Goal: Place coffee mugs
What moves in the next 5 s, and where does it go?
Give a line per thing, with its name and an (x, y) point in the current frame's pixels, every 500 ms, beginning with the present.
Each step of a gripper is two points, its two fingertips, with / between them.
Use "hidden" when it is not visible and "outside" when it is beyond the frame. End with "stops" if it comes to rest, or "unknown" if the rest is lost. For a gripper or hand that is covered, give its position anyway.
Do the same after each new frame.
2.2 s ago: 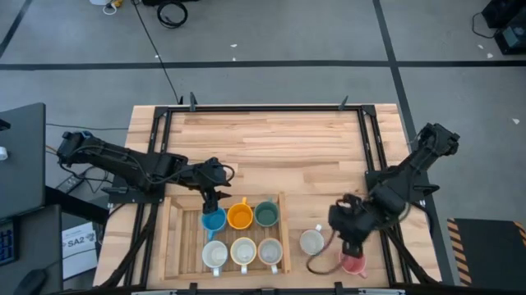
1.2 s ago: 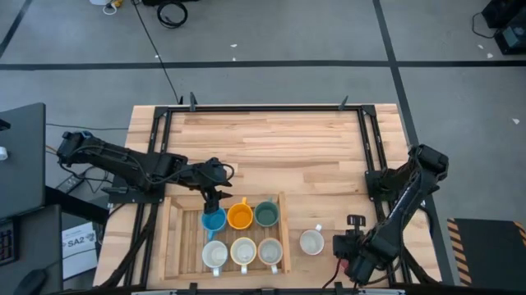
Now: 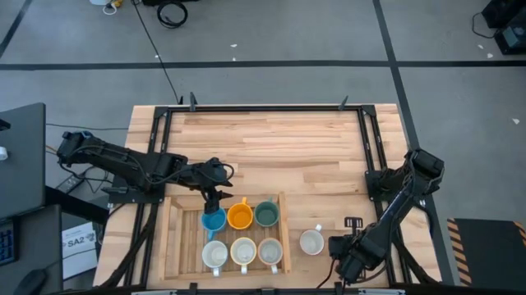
pink mug: hidden hidden hidden (310, 157) (276, 149) (269, 162) (278, 168) stops
robot's right gripper: (349, 247)/(349, 247) (352, 235)/(352, 234) (347, 190)/(347, 189) (318, 148)/(319, 148) (279, 139)/(279, 139) (275, 155)/(276, 155) (284, 162)/(284, 162) (283, 162)/(284, 161) (282, 162)/(283, 161) stops

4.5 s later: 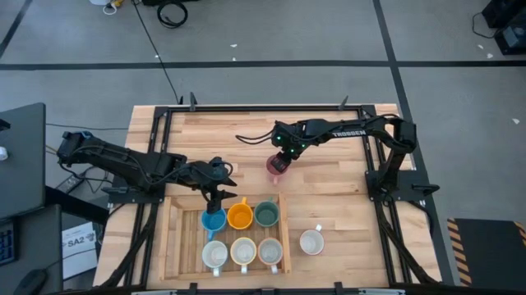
robot's left gripper: (237, 185)/(237, 195) (237, 185)/(237, 195) (239, 185)/(238, 195) (251, 165)/(252, 176) (257, 135)/(259, 144) (268, 139)/(271, 146) (270, 152)/(273, 159) (268, 155)/(271, 162) (268, 158)/(270, 164) (267, 157)/(271, 163) (267, 153)/(271, 159)
robot's right gripper: (280, 163)/(283, 160) (278, 163)/(282, 160) (279, 152)/(282, 149) (290, 147)/(293, 143) stops

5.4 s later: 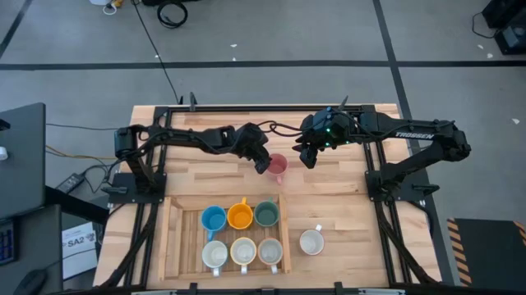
pink mug: (276, 167) (273, 167) (271, 167) (268, 169) (267, 169) (253, 168) (233, 176) (211, 190) (188, 205) (190, 209) (191, 214)
robot's left gripper: (267, 153)/(271, 159) (262, 156)/(266, 162) (260, 157)/(264, 163) (261, 159)/(262, 160) (262, 159)/(263, 159) (255, 155)/(255, 155) (215, 163)/(215, 163) (185, 178)/(186, 179) (179, 191)/(180, 192) (179, 203)/(180, 204) (182, 208)/(183, 209)

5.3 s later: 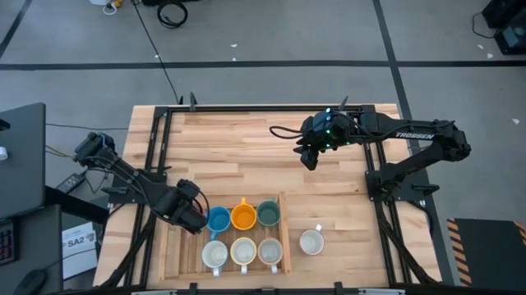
robot's left gripper: (184, 207)/(185, 208) (184, 207)/(185, 208) (183, 209)/(184, 210) (182, 212)/(183, 212) (183, 212)/(184, 213) (182, 211)/(186, 214) (186, 205)/(190, 210) (193, 205)/(196, 210) (193, 207)/(194, 209) (193, 207)/(193, 208) (190, 211)/(190, 211)

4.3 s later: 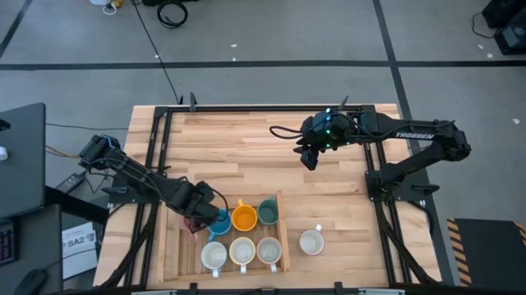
robot's left gripper: (193, 207)/(193, 208) (191, 209)/(191, 210) (191, 210)/(191, 211) (190, 213)/(190, 213) (186, 215)/(187, 216) (183, 215)/(186, 220) (182, 210)/(186, 216) (185, 211)/(186, 212) (186, 211)/(187, 213) (192, 215)/(192, 216) (193, 215)/(193, 216)

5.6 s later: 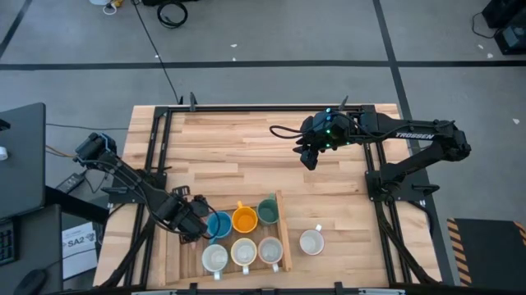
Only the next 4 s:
robot's right gripper: (294, 150)/(296, 144) (295, 168)/(296, 162) (298, 189)/(299, 182) (310, 215)/(311, 208) (312, 231)/(312, 224) (316, 230)/(316, 223) (311, 233)/(311, 226) (310, 236)/(309, 229) (305, 239)/(304, 235)

